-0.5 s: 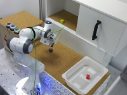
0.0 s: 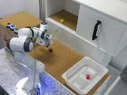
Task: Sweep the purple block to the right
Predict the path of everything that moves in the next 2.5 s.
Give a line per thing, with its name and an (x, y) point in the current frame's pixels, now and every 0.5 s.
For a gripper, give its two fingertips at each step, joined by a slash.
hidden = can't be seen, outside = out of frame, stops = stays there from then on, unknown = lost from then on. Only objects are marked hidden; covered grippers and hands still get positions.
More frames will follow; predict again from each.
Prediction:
purple block: (51, 50) (51, 50) (51, 50) (51, 50) (52, 50) (53, 50)
gripper: (48, 45)/(43, 43) (46, 45)/(45, 44) (47, 45)/(47, 45) (50, 47)/(50, 47) (54, 48)/(53, 48) (54, 47)/(54, 47)

